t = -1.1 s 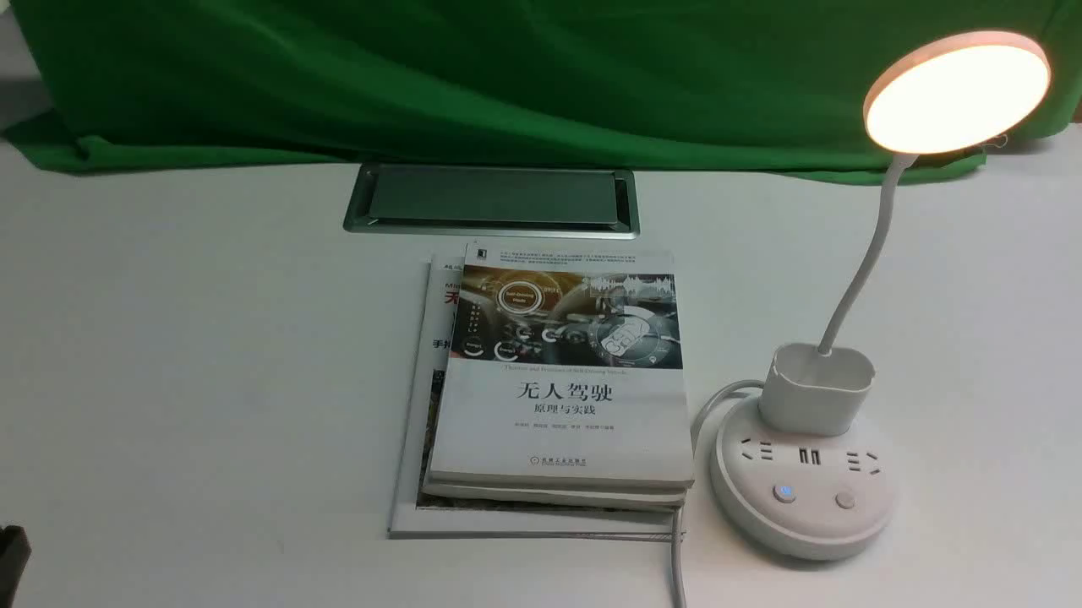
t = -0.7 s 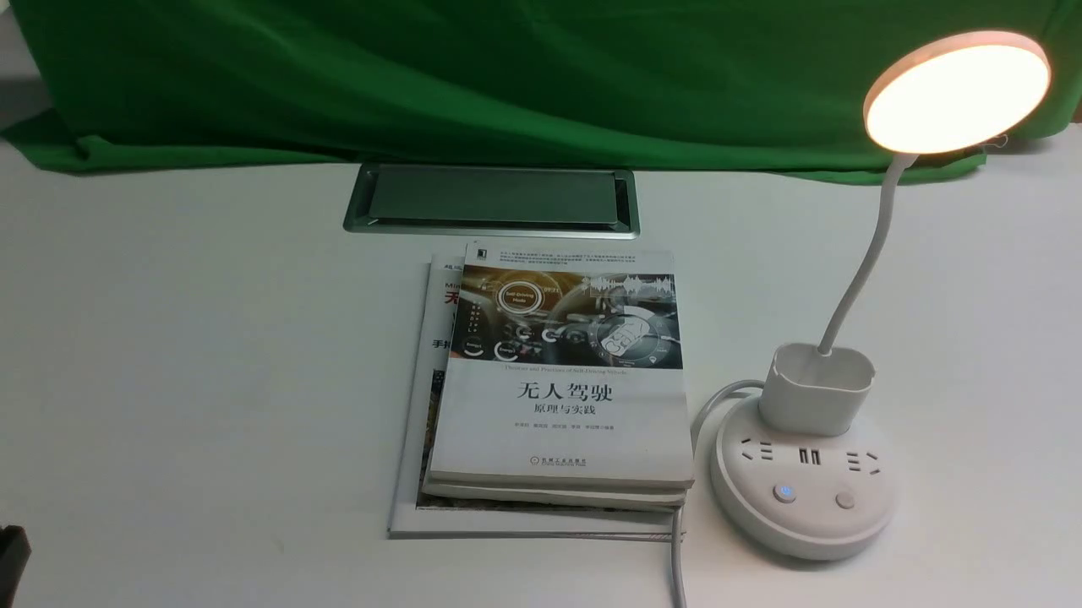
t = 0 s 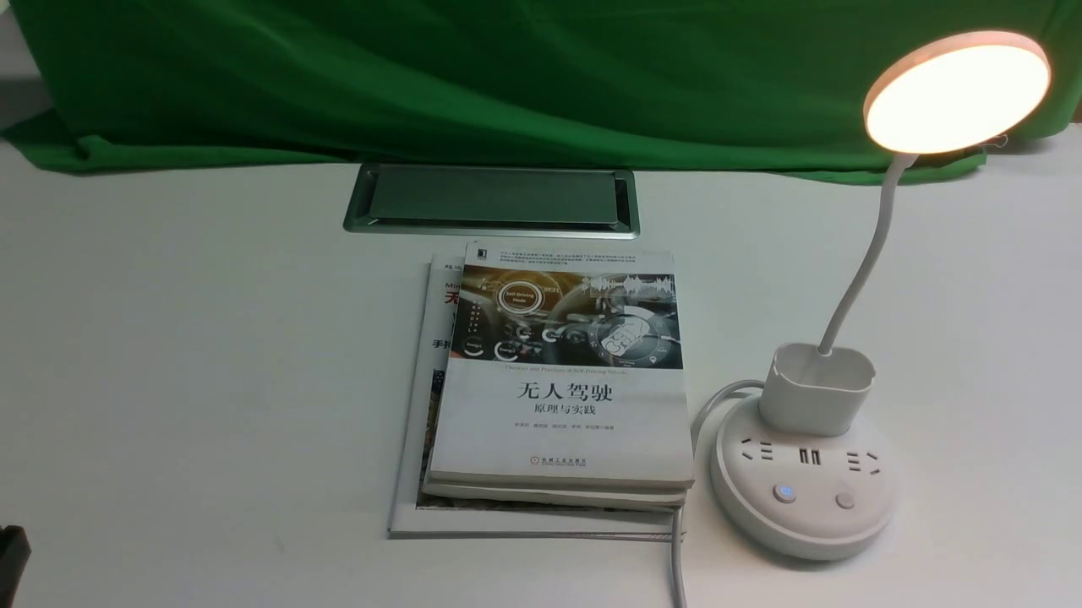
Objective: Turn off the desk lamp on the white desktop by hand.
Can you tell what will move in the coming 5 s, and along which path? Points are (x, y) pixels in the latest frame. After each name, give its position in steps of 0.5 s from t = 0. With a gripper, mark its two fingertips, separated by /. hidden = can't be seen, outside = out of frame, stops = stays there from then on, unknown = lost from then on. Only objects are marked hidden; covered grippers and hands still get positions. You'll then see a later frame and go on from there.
robot's right gripper: outside outside outside (1023, 531)/(1031, 530) (928, 503)/(935, 502) (861, 491)/(867, 490) (843, 498)/(848, 497) (852, 469)/(857, 468) (843, 496)/(848, 495) (852, 461)/(858, 460) (842, 494)/(848, 493)

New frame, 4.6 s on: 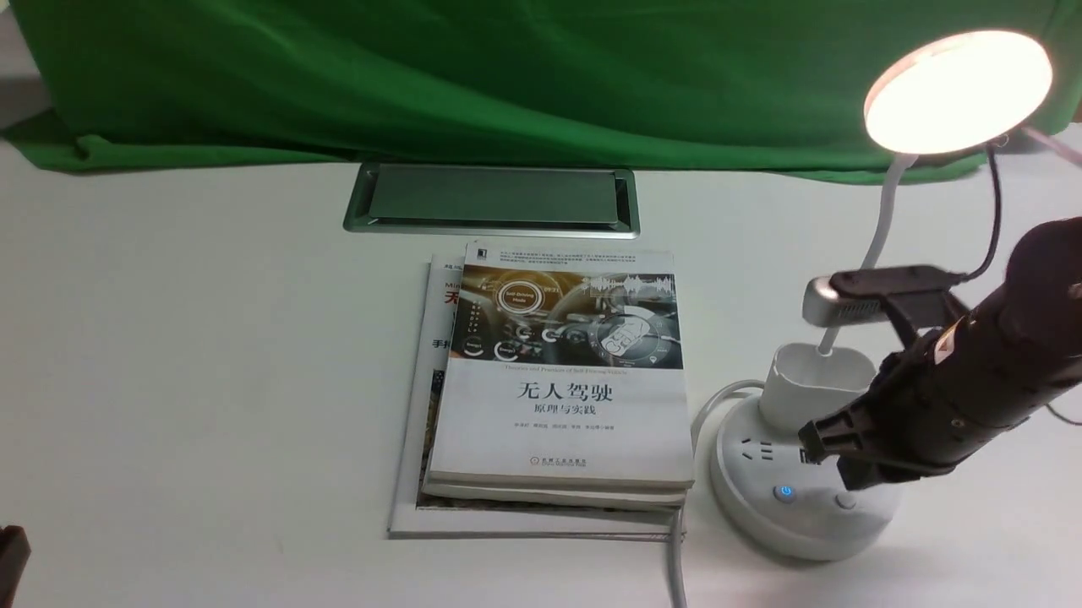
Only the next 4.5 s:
robot's right gripper: (849, 473)/(855, 472) (850, 491)/(855, 490) (972, 491)/(979, 489) outside outside outside outside outside stops

